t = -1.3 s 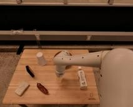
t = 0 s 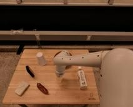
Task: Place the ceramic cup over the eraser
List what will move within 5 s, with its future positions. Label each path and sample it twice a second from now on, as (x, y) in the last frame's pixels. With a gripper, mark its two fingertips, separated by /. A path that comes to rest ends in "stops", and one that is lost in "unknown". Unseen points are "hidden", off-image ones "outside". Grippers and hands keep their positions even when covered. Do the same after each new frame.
robot's right gripper: (58, 84)/(56, 75) (58, 84)/(56, 75) (58, 80)/(55, 72) (57, 75)/(52, 63) (54, 69)/(48, 58) (49, 63)/(43, 53) (46, 61)/(39, 52) (43, 61)/(36, 54) (42, 62)/(37, 57) (40, 59)/(39, 58) (38, 59)/(37, 58)

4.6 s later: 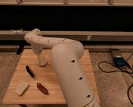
white ceramic cup: (42, 59) (39, 58) (37, 57) (33, 61) (30, 64) (28, 65) (29, 66) (30, 68) (33, 70) (34, 71) (34, 71)
robot's right gripper: (40, 59)/(39, 58) (37, 59)/(37, 58) (35, 57)/(34, 57) (30, 61)/(30, 60) (28, 64)/(27, 63) (25, 65)/(24, 65) (26, 67)/(23, 65) (32, 71)/(22, 65) (34, 72)/(23, 65) (36, 71)/(25, 64) (38, 69)/(27, 62)

